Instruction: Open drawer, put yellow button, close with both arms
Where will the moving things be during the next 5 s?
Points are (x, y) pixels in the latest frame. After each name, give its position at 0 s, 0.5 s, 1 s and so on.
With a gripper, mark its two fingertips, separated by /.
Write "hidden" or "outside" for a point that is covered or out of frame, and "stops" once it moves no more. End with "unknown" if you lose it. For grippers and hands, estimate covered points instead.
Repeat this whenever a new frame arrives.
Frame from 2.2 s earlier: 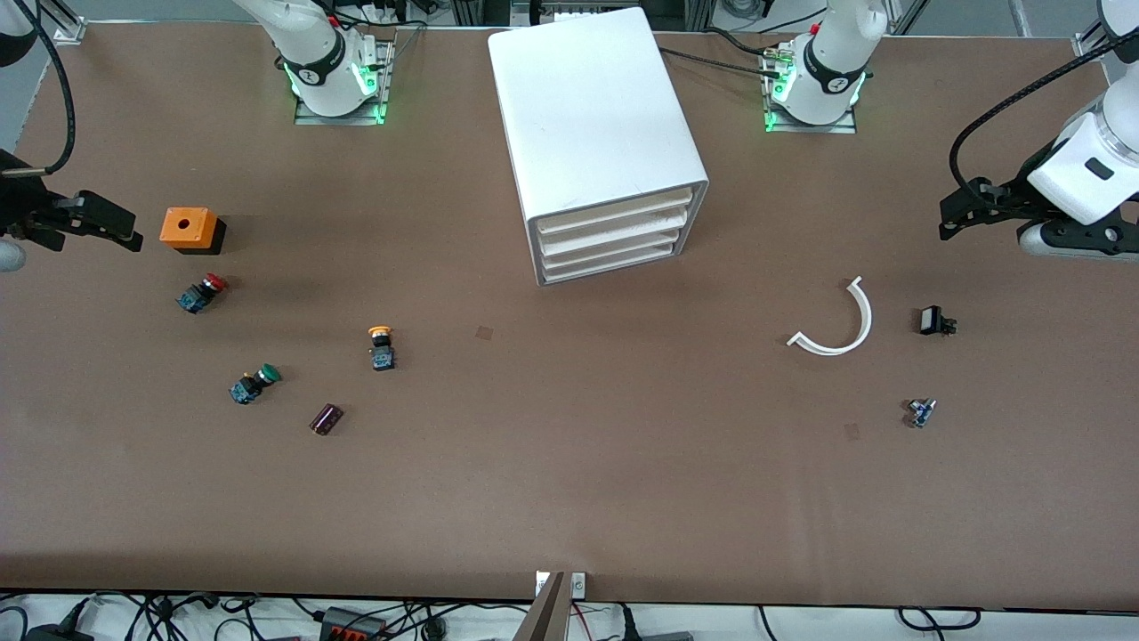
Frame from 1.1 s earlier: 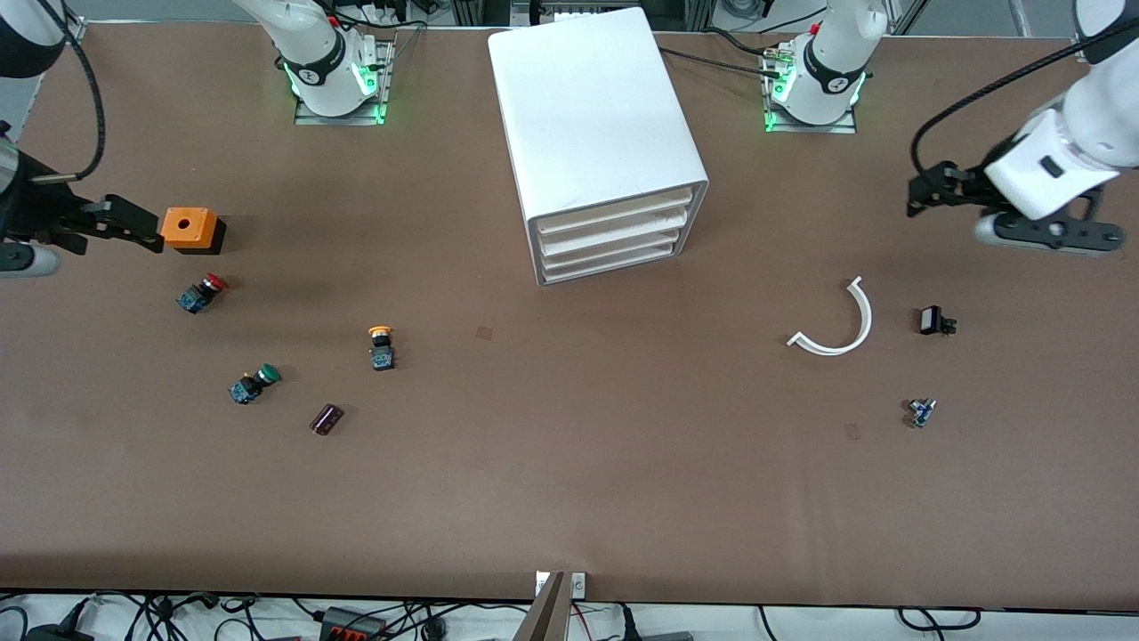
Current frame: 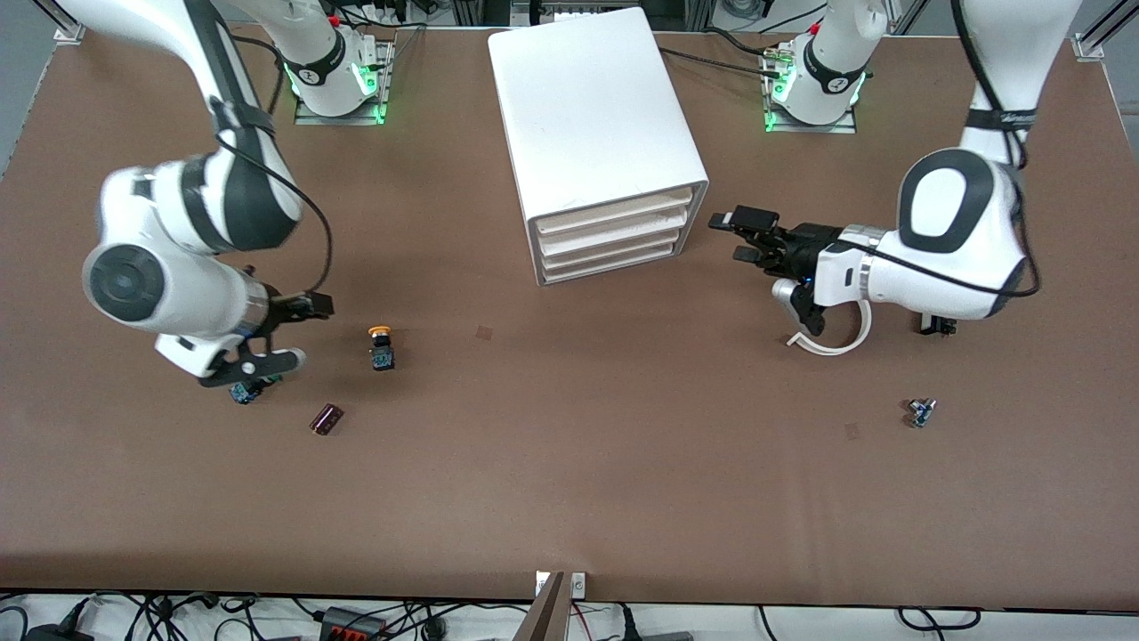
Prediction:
yellow push button: (381, 347) (381, 347) (381, 347) (381, 347) (381, 347) (384, 353) hidden hidden (588, 286) (630, 264) hidden
white drawer: (600, 162) (600, 162) (600, 162) (600, 162) (609, 196) (626, 243) stops
robot's left gripper: (709, 222)/(731, 252) (665, 210)/(676, 239) (638, 201)/(648, 224) (638, 205)/(640, 211) (640, 227)/(642, 233) (662, 288)/(665, 294) (694, 284)/(714, 306) (782, 292)/(836, 303) (862, 308)/(927, 313) (871, 305)/(935, 305) (868, 296)/(933, 297)
robot's right gripper: (268, 326)/(324, 314) (326, 352)/(376, 343) (343, 350)/(391, 341) (352, 357)/(398, 348) (366, 354)/(405, 348) (374, 361)/(395, 357) (372, 355)/(397, 348) (479, 329)/(505, 318) (574, 286)/(601, 276) (618, 265)/(642, 256) (604, 257)/(627, 248)

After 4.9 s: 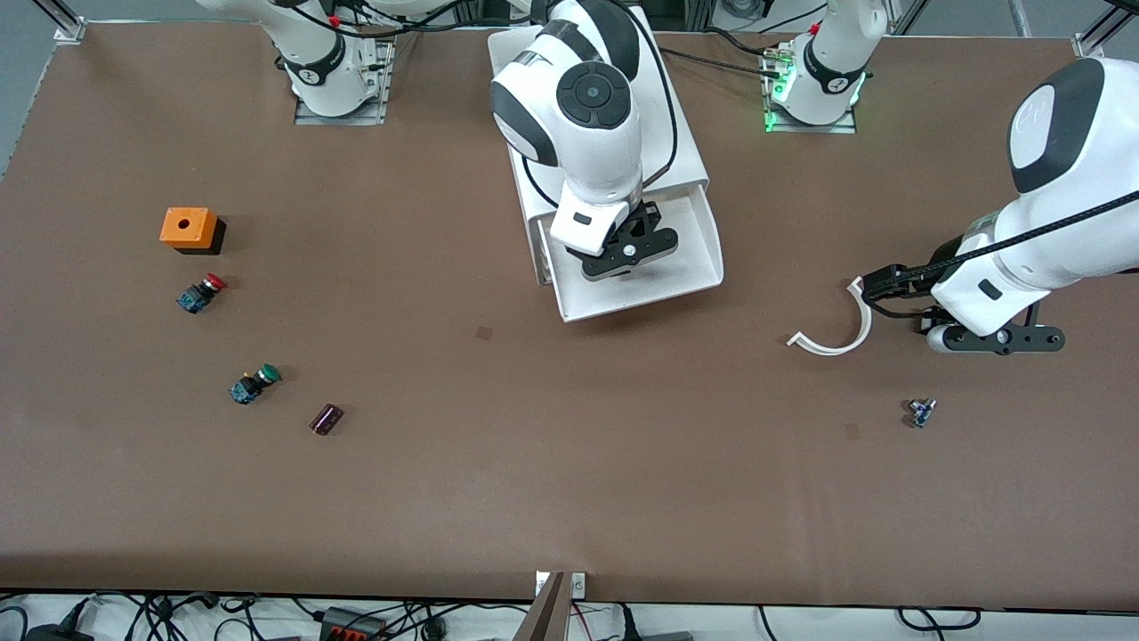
white drawer: (628, 249) (628, 249) (628, 249) (628, 249) (628, 249) (628, 249) (624, 241) (609, 191) (600, 162) stops
robot's left gripper: (869, 296)/(933, 297) (868, 296)/(933, 297) (868, 296)/(933, 297) (862, 298)/(925, 295) (751, 327)/(810, 319) (653, 340)/(706, 331) (619, 318)/(670, 308) (594, 269)/(645, 263) (588, 243)/(639, 240) stops
robot's right gripper: (603, 258)/(627, 249) (608, 256)/(631, 247) (607, 264)/(638, 253) (573, 267)/(635, 253) (372, 322)/(440, 322) (192, 351)/(259, 355) (105, 338)/(171, 344) (15, 295)/(87, 301) (25, 269)/(99, 272) (49, 238)/(120, 241) (64, 224)/(134, 226)

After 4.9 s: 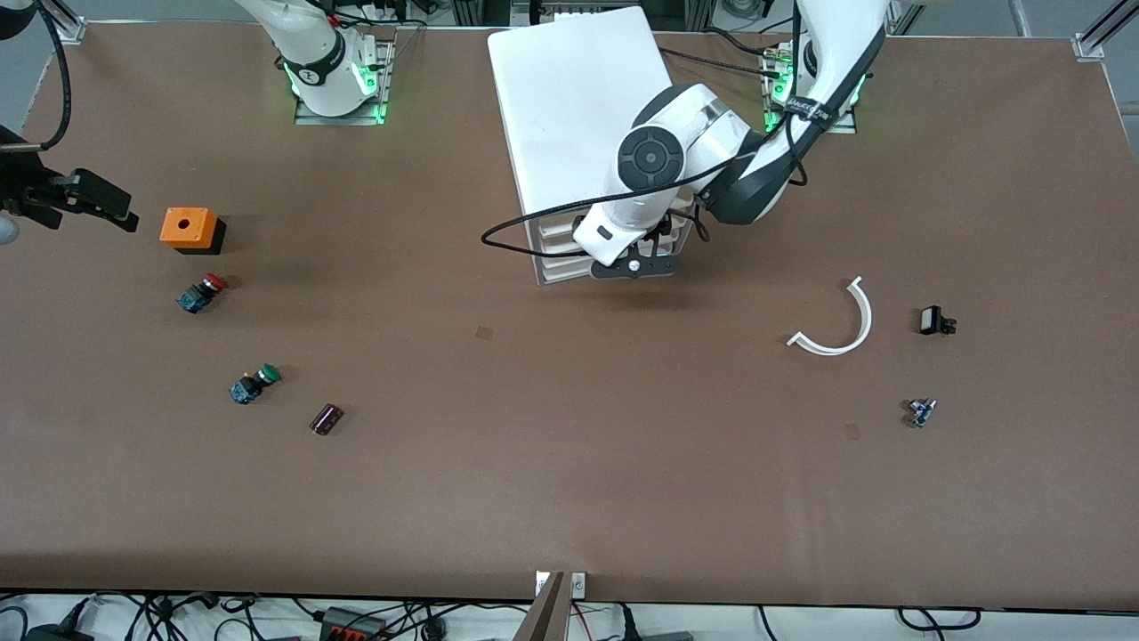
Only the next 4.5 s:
robot's left gripper: (591, 239)/(642, 235) (672, 265)/(727, 255) (835, 279)/(899, 278) (933, 259)/(1006, 266) (939, 248)/(1007, 254) (940, 249)/(1011, 255) (937, 248)/(1009, 255) (937, 248)/(1009, 255) (936, 245)/(1007, 252) (926, 244)/(997, 252)

